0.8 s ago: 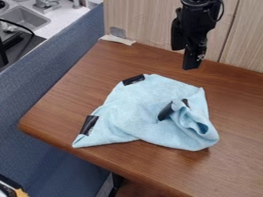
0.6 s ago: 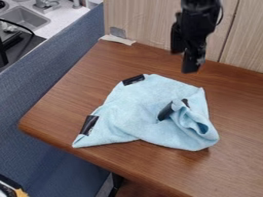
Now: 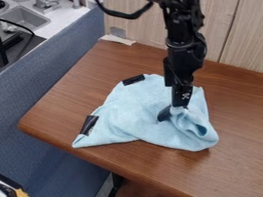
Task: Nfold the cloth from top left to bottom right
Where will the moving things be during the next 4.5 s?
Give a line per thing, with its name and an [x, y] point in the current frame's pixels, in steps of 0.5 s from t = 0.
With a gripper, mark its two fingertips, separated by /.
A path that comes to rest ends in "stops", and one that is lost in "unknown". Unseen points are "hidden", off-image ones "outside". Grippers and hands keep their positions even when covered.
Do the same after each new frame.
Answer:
light blue cloth with black tape: [151, 114] [150, 113] [142, 104] [141, 103] [141, 104] [142, 106] [143, 115] [144, 120] [144, 122] [145, 124]
black robot gripper: [171, 86]/[180, 107] [170, 90]/[176, 110] [162, 101]/[166, 116] [163, 105]/[165, 111] [163, 108]/[165, 113] [162, 117]/[165, 122] [159, 154]/[161, 160] [160, 158]/[163, 171] [163, 141]/[168, 164] [165, 127]/[172, 158]

